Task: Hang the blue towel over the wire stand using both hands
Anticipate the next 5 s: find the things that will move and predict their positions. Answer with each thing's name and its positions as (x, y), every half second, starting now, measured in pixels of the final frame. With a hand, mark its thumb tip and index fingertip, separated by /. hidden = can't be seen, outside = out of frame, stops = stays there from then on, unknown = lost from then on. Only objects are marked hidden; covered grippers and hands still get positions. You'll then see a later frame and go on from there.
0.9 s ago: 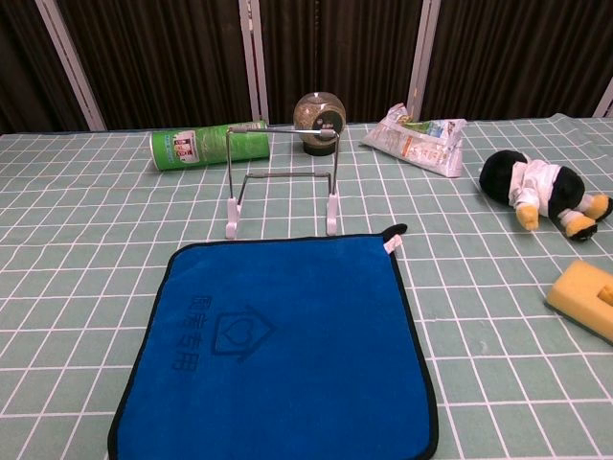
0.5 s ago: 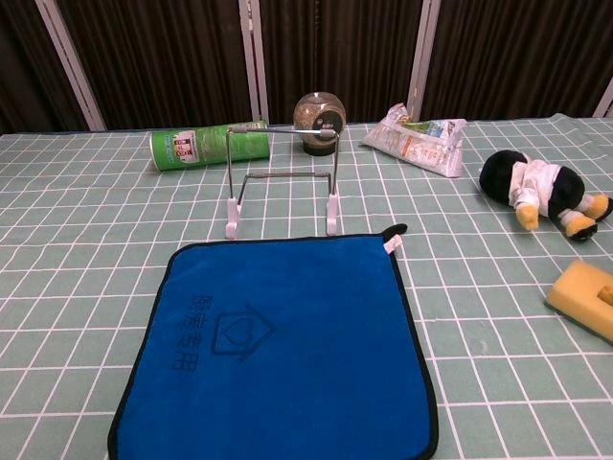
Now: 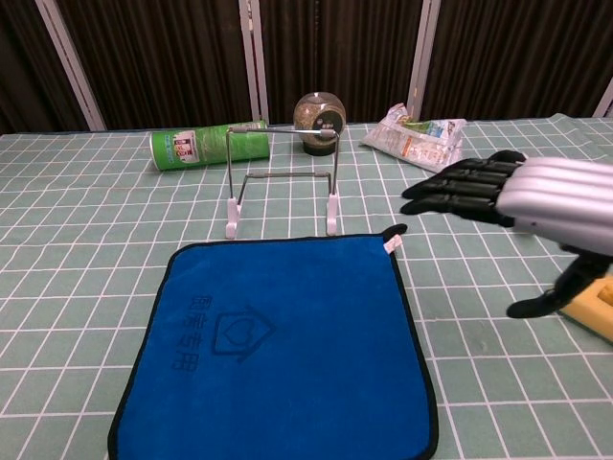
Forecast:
left robot hand: outside outside outside outside outside outside (47, 286)/(102, 229) (96, 313)/(148, 260) (130, 329)/(180, 280) (156, 334)/(203, 287) (173, 321)/(209, 291)
right robot hand: (510, 311)/(402, 210) (440, 318)/(339, 254) (427, 323)/(328, 270) (407, 323)/(312, 270) (386, 314)/(325, 282) (381, 312)/(368, 304) (375, 305)/(360, 297) (372, 300)/(357, 292) (383, 296)/(368, 287) (388, 297)/(373, 288) (389, 299)/(374, 290)

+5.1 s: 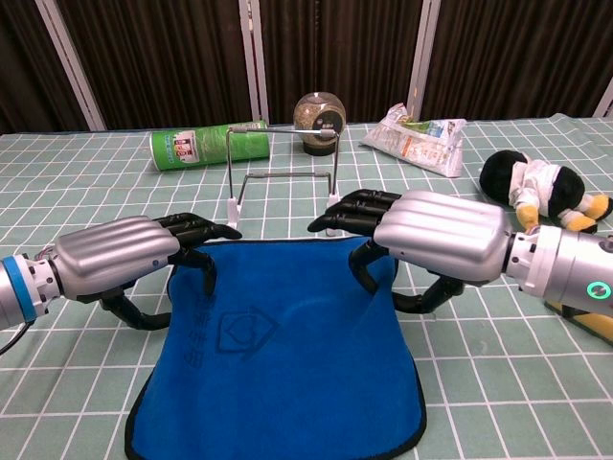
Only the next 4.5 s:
blue towel: (283, 345) (285, 344) (291, 314) (303, 168) (291, 65) (284, 103) (288, 149) (288, 165) (282, 178) (282, 178)
left robot hand: (176, 318)/(209, 292) (182, 316)/(193, 307) (188, 264)/(201, 249) (185, 119)/(197, 95) (178, 7)/(188, 0) (164, 69)/(171, 46) (175, 113)/(185, 92) (176, 133)/(189, 99) (131, 146)/(152, 50) (23, 140)/(35, 25)
right robot hand: (389, 300)/(374, 290) (392, 295)/(376, 286) (391, 250)/(371, 238) (398, 79)/(374, 59) (402, 0)/(378, 0) (397, 54)/(381, 34) (397, 105)/(382, 88) (397, 123)/(377, 91) (438, 138)/(404, 46) (571, 121)/(560, 24)

